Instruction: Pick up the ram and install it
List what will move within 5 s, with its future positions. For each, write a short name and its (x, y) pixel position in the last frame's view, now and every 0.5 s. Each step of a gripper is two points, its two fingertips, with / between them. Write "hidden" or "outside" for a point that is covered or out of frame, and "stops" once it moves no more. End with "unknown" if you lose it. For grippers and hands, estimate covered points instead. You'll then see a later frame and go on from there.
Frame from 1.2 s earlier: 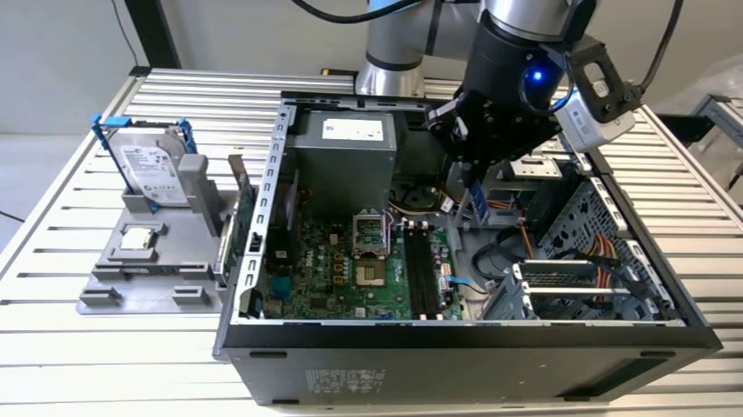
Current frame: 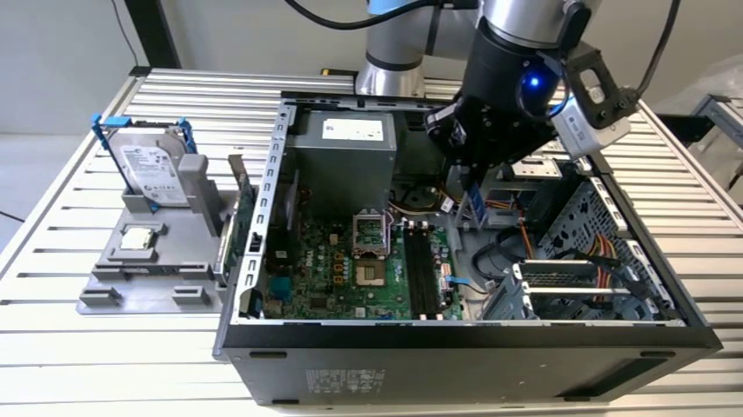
blue RAM stick: (470, 181) (470, 184) (470, 186) (469, 188) (469, 189) (469, 191) (468, 194) (467, 196) stops
gripper: (469, 184)/(469, 184) (469, 186)/(469, 186) (468, 189)/(468, 189) (468, 191)/(468, 191) (468, 191)/(468, 191) (467, 192)/(467, 192) (466, 196)/(466, 196) (465, 198)/(465, 198) stops

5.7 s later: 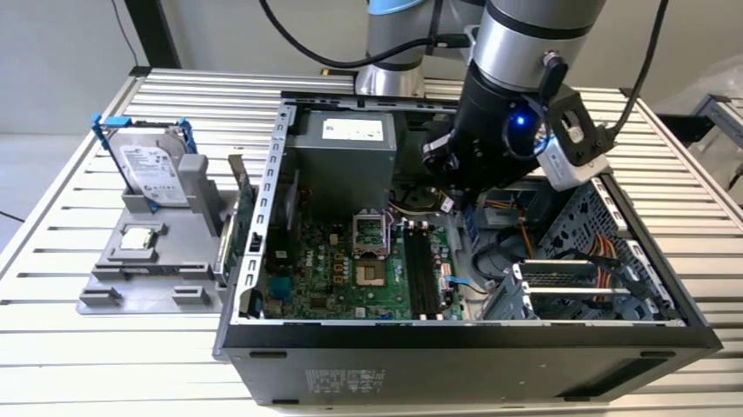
blue RAM stick: (464, 205) (464, 208) (464, 211) (463, 215) (462, 219) (461, 222) (460, 226) (458, 231) (455, 235) (453, 239) (451, 243)
gripper: (463, 205)/(463, 205) (463, 207)/(463, 207) (462, 210)/(462, 210) (461, 214)/(461, 214) (460, 219)/(460, 219) (459, 224)/(459, 224) (458, 229)/(458, 229) (457, 234)/(457, 234) (455, 238)/(455, 238) (453, 242)/(453, 242) (452, 247)/(452, 247)

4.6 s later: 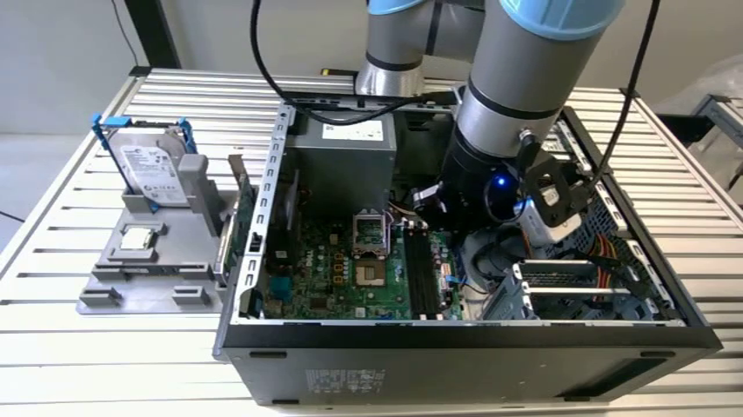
blue RAM stick: (453, 240) (450, 244) (448, 247) (446, 251) (444, 254) (444, 255) (443, 256) (443, 257) stops
gripper: (453, 243)/(453, 243) (451, 247)/(451, 247) (450, 251)/(450, 251) (448, 255)/(448, 255) (446, 258)/(446, 258) (446, 258)/(446, 258) (445, 259)/(445, 259) (444, 260)/(444, 260) stops

